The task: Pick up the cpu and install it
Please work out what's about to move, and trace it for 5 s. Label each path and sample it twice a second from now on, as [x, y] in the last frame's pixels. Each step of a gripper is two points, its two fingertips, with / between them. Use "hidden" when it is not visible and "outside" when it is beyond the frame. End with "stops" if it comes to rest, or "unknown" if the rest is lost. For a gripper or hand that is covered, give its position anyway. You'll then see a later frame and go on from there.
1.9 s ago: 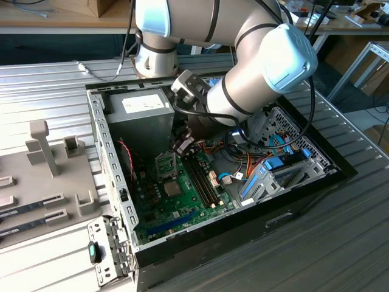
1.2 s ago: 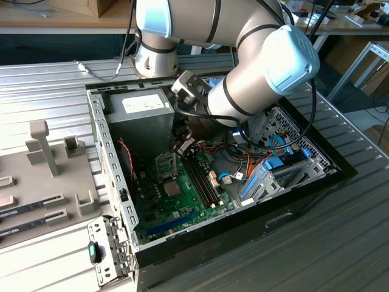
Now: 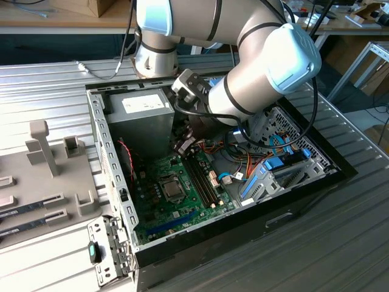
thin metal socket lever: [175, 165] [175, 165] [175, 165] [175, 167] [176, 168] [176, 170] [177, 171] [177, 173] [178, 175] stops
gripper: [172, 147]/[172, 147] [172, 147]/[172, 147] [172, 149]/[172, 149] [175, 156]/[175, 156] [177, 163]/[177, 163] [178, 167]/[178, 168] [179, 166]/[177, 170] [182, 166]/[176, 173] [184, 170]/[178, 177] [185, 170]/[178, 177] [187, 173]/[180, 179]

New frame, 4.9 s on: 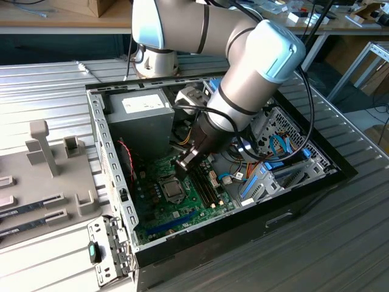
gripper: [186, 172]/[179, 178] [188, 176]/[181, 182] [189, 177]/[181, 182] [189, 177]/[180, 181] [190, 180]/[181, 184] [191, 182]/[181, 185] [191, 182]/[182, 186] [198, 181]/[189, 185] [203, 179]/[194, 184] [201, 182]/[191, 186] [194, 185]/[184, 189]

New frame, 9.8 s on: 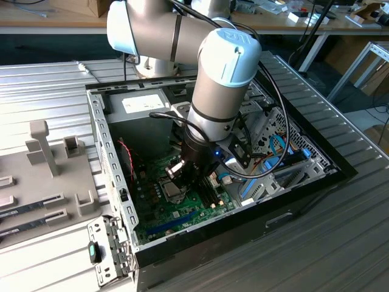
metal CPU socket cover: [173, 190] [173, 191] [173, 191] [173, 191] [174, 193] [175, 193] [176, 195] [178, 197] stops
thin metal socket lever: [182, 187] [183, 188] [183, 188] [183, 188] [184, 190] [185, 190] [186, 192] [189, 194] stops
gripper: [192, 188]/[185, 191] [190, 189]/[187, 191] [190, 189]/[187, 191] [191, 188]/[187, 189] [191, 185]/[188, 187] [191, 183]/[188, 185] [191, 181]/[188, 182] [192, 178]/[189, 180] [192, 176]/[188, 177] [186, 163]/[182, 165] [185, 164]/[184, 164]

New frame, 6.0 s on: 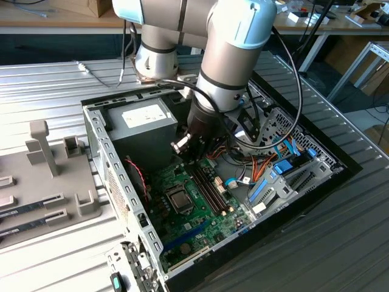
metal CPU socket cover: [180, 200] [180, 200] [180, 200] [180, 200] [180, 200] [180, 200] [180, 200] [177, 198] [175, 196] [171, 193] [170, 192]
thin metal socket lever: [190, 195] [190, 195] [190, 195] [190, 195] [190, 195] [190, 195] [190, 195] [188, 194] [185, 193] [181, 190] [180, 189]
gripper: [193, 169]/[193, 169] [192, 165]/[192, 165] [182, 165]/[182, 165] [173, 166]/[173, 166] [164, 167]/[164, 167] [155, 166]/[155, 166] [148, 164]/[147, 164] [146, 161]/[146, 161] [145, 157]/[145, 157] [143, 153]/[143, 153] [141, 151]/[141, 151]

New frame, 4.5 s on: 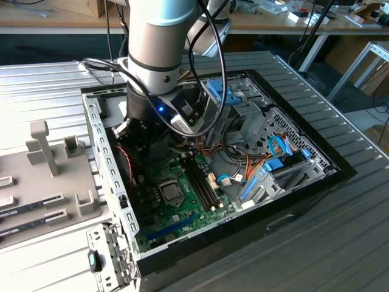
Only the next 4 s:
gripper: [143, 153]/[143, 153] [141, 151]/[141, 151] [141, 151]/[141, 151] [144, 153]/[144, 153] [150, 155]/[150, 155] [153, 157]/[153, 157] [155, 161]/[155, 161] [158, 168]/[158, 168] [163, 175]/[163, 175]

